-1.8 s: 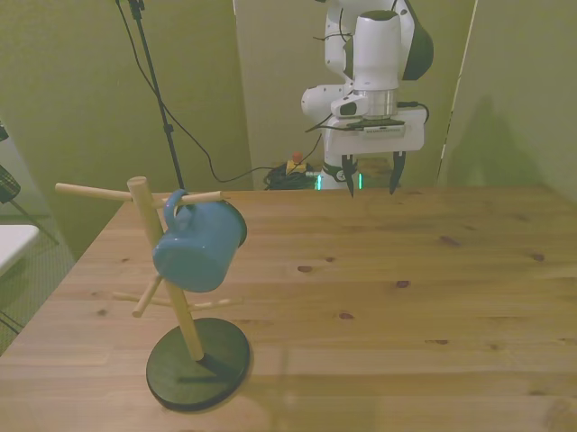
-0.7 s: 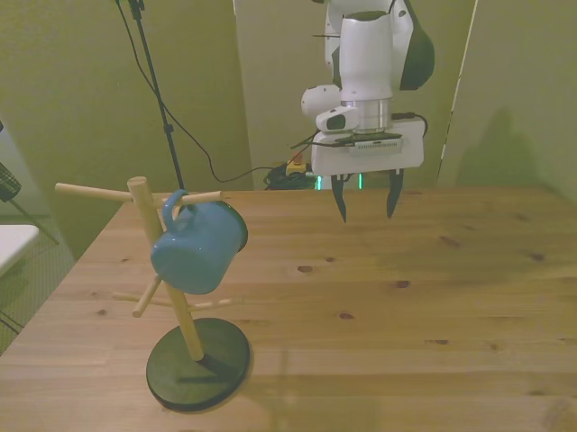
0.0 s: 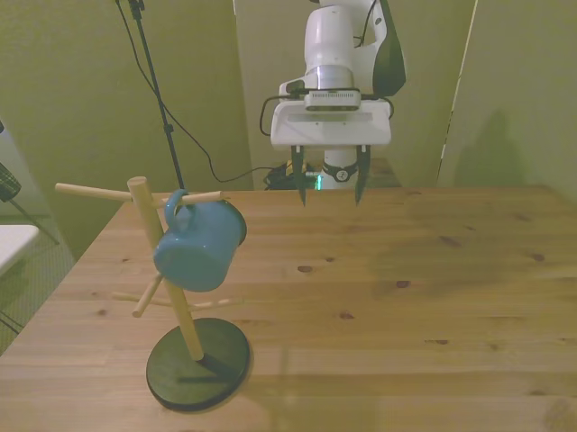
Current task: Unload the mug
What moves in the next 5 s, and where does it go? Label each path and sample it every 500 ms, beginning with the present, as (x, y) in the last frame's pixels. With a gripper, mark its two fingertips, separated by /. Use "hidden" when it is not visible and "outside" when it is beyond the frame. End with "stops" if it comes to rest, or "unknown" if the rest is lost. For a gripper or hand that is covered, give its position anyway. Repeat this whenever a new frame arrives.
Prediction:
blue mug: (199, 243) (200, 241) (198, 245) (199, 242) (200, 240) (198, 240) (194, 244) (194, 247) (194, 244) (207, 231) (216, 210)
gripper: (306, 200)/(354, 200) (289, 179)/(345, 178) (255, 193)/(318, 190) (208, 207)/(268, 206) (185, 233)/(245, 235) (180, 257)/(244, 265) (176, 272)/(240, 283) (196, 278)/(236, 284) (222, 274)/(234, 276) (233, 268)/(233, 268) (250, 227)/(251, 227)

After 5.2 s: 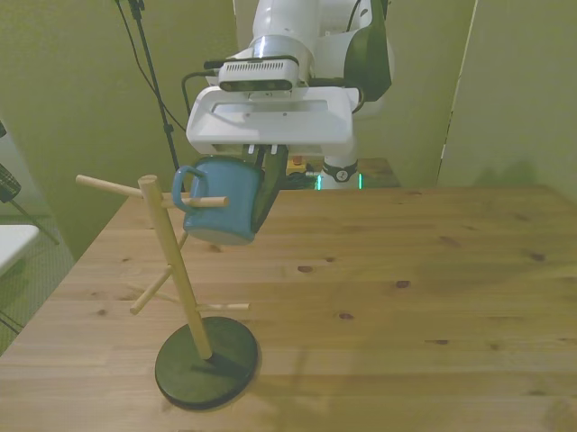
blue mug: (219, 200) (264, 215) (374, 234) (364, 218) (353, 203) (333, 217) (323, 238) (320, 250) (319, 255) stops
gripper: (253, 224)/(253, 224) (298, 240)/(298, 240) (403, 256)/(403, 256) (409, 229)/(409, 229) (374, 213)/(374, 213) (350, 223)/(350, 223) (341, 247)/(342, 247) (339, 260)/(339, 260) (338, 264)/(338, 264) (337, 266)/(337, 266) (334, 264)/(351, 266)

